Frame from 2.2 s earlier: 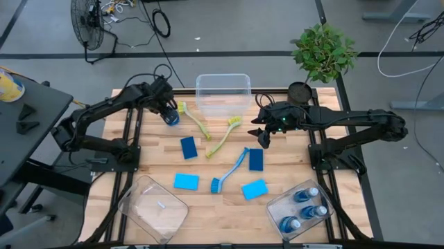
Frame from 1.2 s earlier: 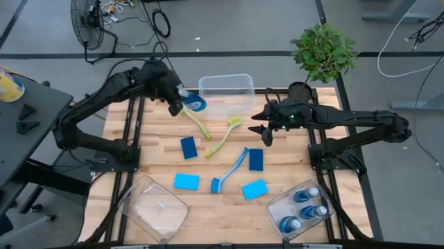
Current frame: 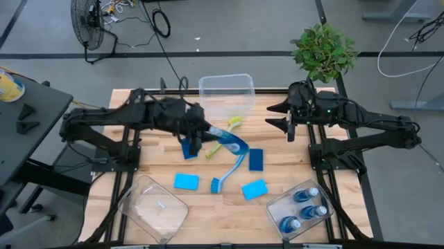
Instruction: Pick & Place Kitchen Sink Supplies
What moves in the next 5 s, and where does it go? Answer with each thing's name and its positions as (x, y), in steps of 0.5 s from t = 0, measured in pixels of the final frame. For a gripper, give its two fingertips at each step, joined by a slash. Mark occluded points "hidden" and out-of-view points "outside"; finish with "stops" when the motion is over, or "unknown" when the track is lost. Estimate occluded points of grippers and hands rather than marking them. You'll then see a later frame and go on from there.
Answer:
blue dish soap bottle: (230, 141) (244, 151) (258, 162) (270, 172) (271, 179) (272, 184) (275, 187) (278, 195) (276, 200) (280, 202) (282, 201)
robot's left gripper: (220, 133)/(220, 139) (237, 150)/(238, 155) (244, 149)/(245, 155) (261, 160)/(264, 166) (261, 170)/(264, 176) (259, 176)/(263, 182) (262, 175)/(266, 180) (267, 183)/(271, 188) (269, 188)/(272, 195) (274, 187)/(274, 195) (276, 189)/(275, 197)
robot's right gripper: (265, 120)/(267, 109) (267, 121)/(269, 110) (272, 115)/(275, 104) (286, 95)/(294, 84) (284, 102)/(290, 92) (286, 126)/(286, 119) (288, 125)/(288, 122) (288, 126)/(288, 123) (288, 126)/(288, 123) (288, 126)/(288, 123) (288, 123)/(289, 120)

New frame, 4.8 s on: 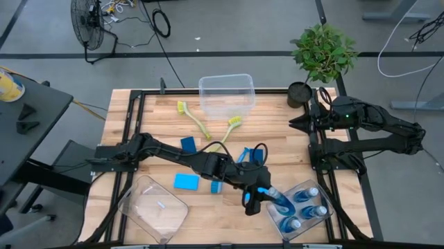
blue dish soap bottle: (282, 203) (280, 198) (275, 189) (260, 161) (251, 148) (245, 145) (248, 145) (259, 142) (263, 143) (265, 145) (269, 144)
robot's left gripper: (275, 191)/(275, 199) (275, 190)/(275, 198) (273, 179)/(272, 187) (254, 150)/(255, 157) (247, 139)/(248, 145) (240, 138)/(242, 145) (249, 139)/(251, 145) (257, 133)/(260, 139) (262, 134)/(264, 139) (263, 134)/(266, 140) (266, 132)/(269, 138)
robot's right gripper: (288, 125)/(288, 122) (288, 123)/(289, 120) (288, 123)/(289, 120) (286, 128)/(286, 124) (273, 137)/(273, 128) (268, 141)/(267, 131) (268, 142)/(267, 133) (269, 145)/(268, 136) (267, 142)/(266, 132) (269, 145)/(268, 135) (265, 143)/(264, 134)

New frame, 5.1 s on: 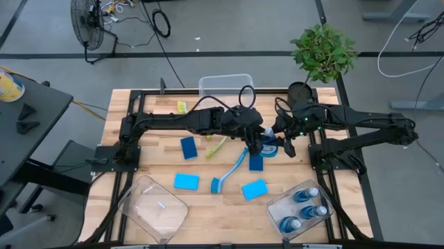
blue dish soap bottle: (269, 144) (271, 146) (284, 163) (287, 179) (290, 196) (287, 204) (282, 206) (283, 204) (283, 203) (283, 204) (280, 207)
robot's left gripper: (266, 133)/(269, 139) (262, 135)/(264, 142) (256, 147)/(258, 154) stops
robot's right gripper: (265, 144)/(264, 135) (268, 146)/(266, 138) (283, 162)/(278, 155) (301, 186)/(292, 178) (299, 202)/(291, 194) (289, 211)/(282, 202) stops

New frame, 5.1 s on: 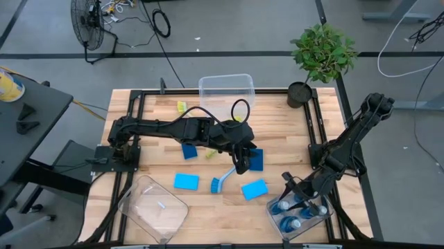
robot's left gripper: (256, 147)/(258, 154) (256, 147)/(258, 153) (256, 147)/(258, 154) (256, 145)/(258, 152) (237, 124)/(239, 131) (227, 115)/(229, 120) (231, 108)/(232, 109) (243, 116)/(243, 116) (235, 115)/(235, 115) (207, 117)/(207, 118) (187, 119)/(187, 120)
robot's right gripper: (287, 211)/(280, 201) (288, 214)/(280, 204) (288, 215)/(278, 203) (290, 213)/(279, 200) (284, 195)/(276, 181) (268, 168)/(265, 155) (262, 147)/(261, 139) (261, 134)/(261, 132) (260, 132)/(260, 131) stops

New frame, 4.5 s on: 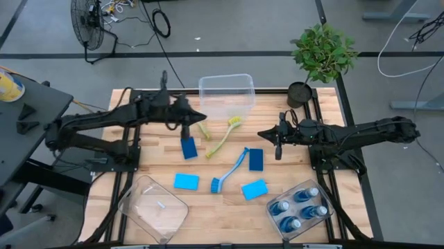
robot's left gripper: (207, 117)/(207, 118) (187, 119)/(187, 120) (181, 126)/(181, 126) (182, 123)/(182, 124) (187, 124)/(189, 128) (188, 129)/(192, 137) (187, 136)/(190, 144) (186, 138)/(189, 147) (186, 141)/(188, 144) (189, 141)/(189, 142) (192, 140)/(192, 140)

